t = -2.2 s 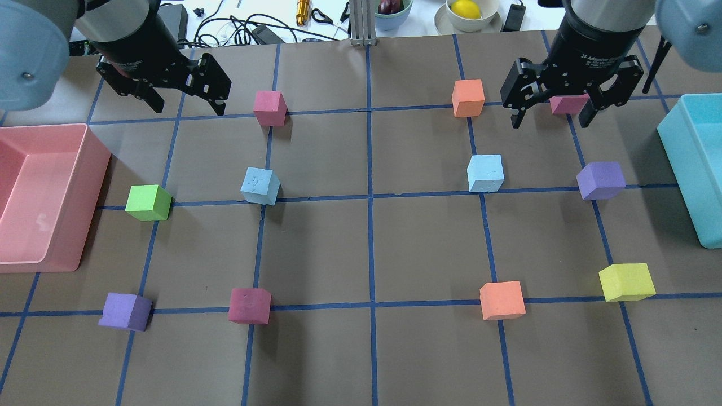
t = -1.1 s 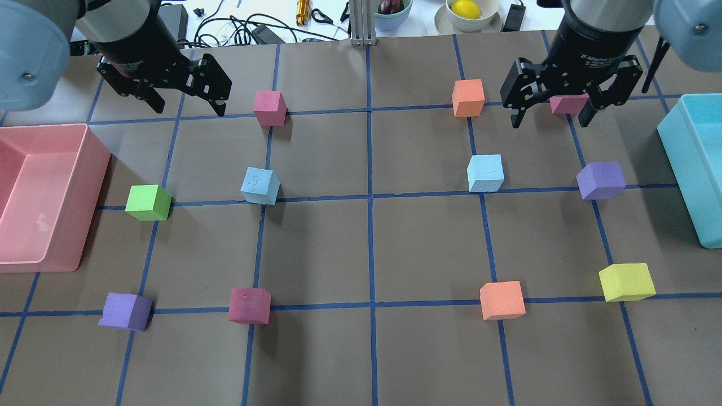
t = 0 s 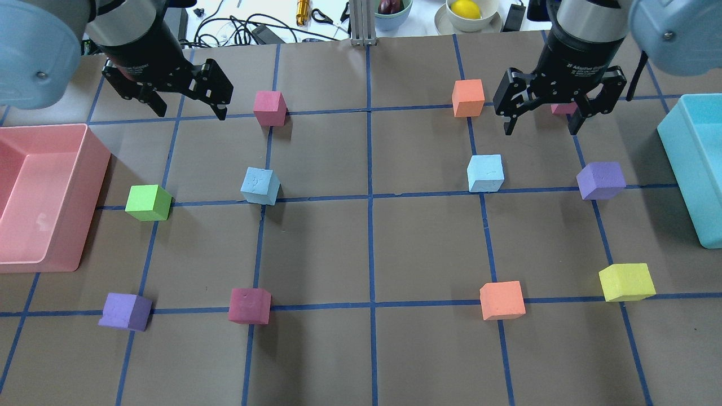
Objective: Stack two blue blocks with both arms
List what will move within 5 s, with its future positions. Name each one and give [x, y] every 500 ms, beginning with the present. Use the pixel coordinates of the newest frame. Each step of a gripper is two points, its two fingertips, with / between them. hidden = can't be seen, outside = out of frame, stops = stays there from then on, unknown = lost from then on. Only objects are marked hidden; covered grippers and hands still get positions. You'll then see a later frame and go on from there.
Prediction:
light blue block: [261, 186] [261, 186] [261, 186] [261, 186] [261, 186] [261, 186] [261, 185] [261, 184] [259, 174] [257, 156] [254, 139]
light blue block: [485, 173] [485, 173] [485, 173] [485, 173] [487, 170] [476, 164] [435, 150] [394, 136] [374, 132] [373, 135] [372, 138]
robot's left gripper: [168, 113]/[223, 116] [172, 112]/[226, 114] [176, 118]/[229, 120] [203, 139]/[249, 141] [229, 163]/[269, 165] [237, 175]/[276, 178] [243, 186]/[279, 188] [251, 186]/[275, 188] [249, 170]/[271, 172] [246, 154]/[268, 156] [244, 137]/[264, 138]
robot's right gripper: [509, 130]/[568, 130] [492, 135]/[543, 135] [477, 153]/[521, 153] [471, 172]/[511, 172] [469, 168]/[507, 168] [472, 156]/[496, 157] [422, 129]/[447, 131] [374, 124]/[396, 126] [364, 129]/[386, 130] [364, 132]/[386, 133] [364, 135]/[386, 135]

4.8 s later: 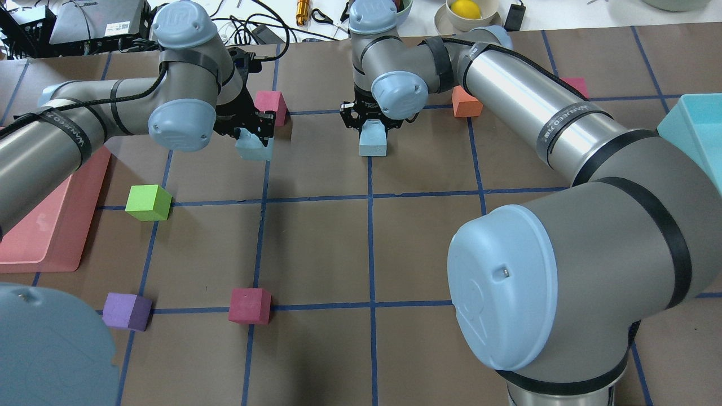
light blue block: [255, 143] [252, 130] [256, 116] [295, 99] [347, 109] [370, 124] stops
robot's left gripper: [245, 143]/[265, 143] [242, 128]/[262, 129] [245, 115]/[266, 115] [284, 99]/[306, 96] [336, 109]/[358, 107] [359, 123]/[380, 121] [364, 118]/[385, 116] [363, 118]/[383, 116] [360, 121]/[380, 119] [354, 120]/[389, 116] [330, 94]/[372, 87]
robot's right gripper: [364, 135]/[386, 135] [360, 130]/[391, 130] [366, 108]/[405, 109] [434, 72]/[480, 76] [469, 85]/[524, 87] [477, 102]/[532, 104] [494, 100]/[552, 103] [500, 126]/[560, 129] [502, 134]/[562, 137] [509, 132]/[570, 133] [507, 131]/[567, 130]

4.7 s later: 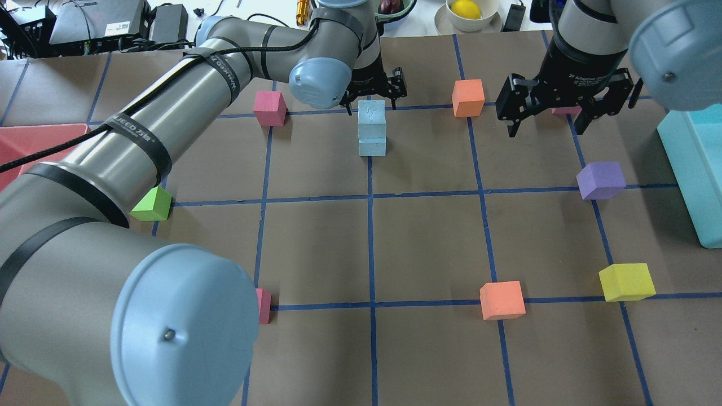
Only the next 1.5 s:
robot's left gripper: [351, 112]/[391, 106] [286, 86]/[331, 82] [192, 93]/[247, 96] [169, 122]/[224, 125]

